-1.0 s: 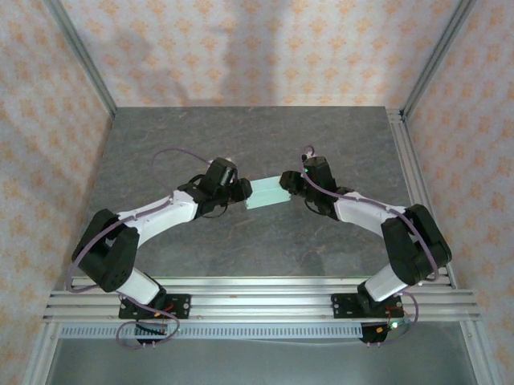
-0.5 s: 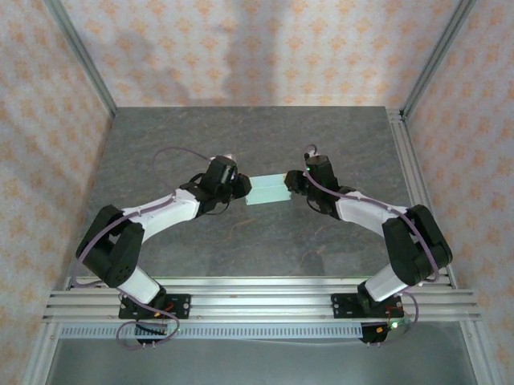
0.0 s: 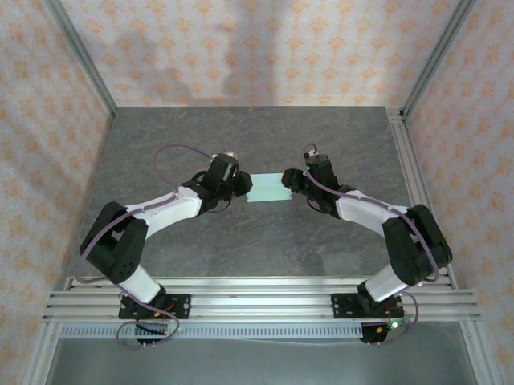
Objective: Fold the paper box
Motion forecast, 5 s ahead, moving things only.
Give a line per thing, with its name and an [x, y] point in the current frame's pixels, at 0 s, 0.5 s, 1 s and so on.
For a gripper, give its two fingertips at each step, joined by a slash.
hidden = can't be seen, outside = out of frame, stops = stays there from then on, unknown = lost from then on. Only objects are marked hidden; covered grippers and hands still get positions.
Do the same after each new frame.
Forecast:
robot's left gripper: [245, 183]/[249, 182] [245, 183]/[250, 181] [245, 183]/[250, 181] [246, 182]/[251, 181] [245, 182]/[251, 181] [248, 181]/[250, 180] [237, 183]/[257, 180] [249, 155]/[271, 169] [274, 169]/[283, 188] [273, 176]/[277, 188] [256, 167]/[260, 178]
robot's right gripper: [285, 176]/[294, 179] [289, 178]/[299, 183] [294, 179]/[294, 179] [293, 178]/[295, 179] [290, 177]/[299, 182] [294, 174]/[294, 175] [292, 172]/[303, 178] [304, 173]/[319, 181] [324, 172]/[340, 181] [327, 183]/[343, 191] [326, 184]/[341, 193]

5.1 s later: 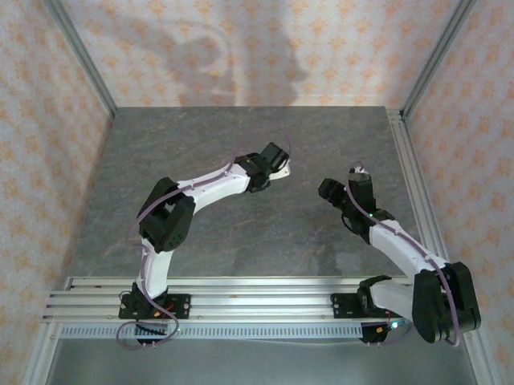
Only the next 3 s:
robot's left gripper: [256, 165]/[259, 176] [257, 159]/[263, 183] [236, 154]/[257, 174] [191, 165]/[218, 168] [154, 179]/[183, 174] [150, 179]/[178, 175] [154, 177]/[182, 174]
robot's right gripper: [325, 185]/[340, 193] [324, 185]/[339, 193] [311, 180]/[327, 187] [272, 177]/[284, 181] [285, 176]/[303, 179] [347, 176]/[375, 184] [349, 177]/[375, 184]

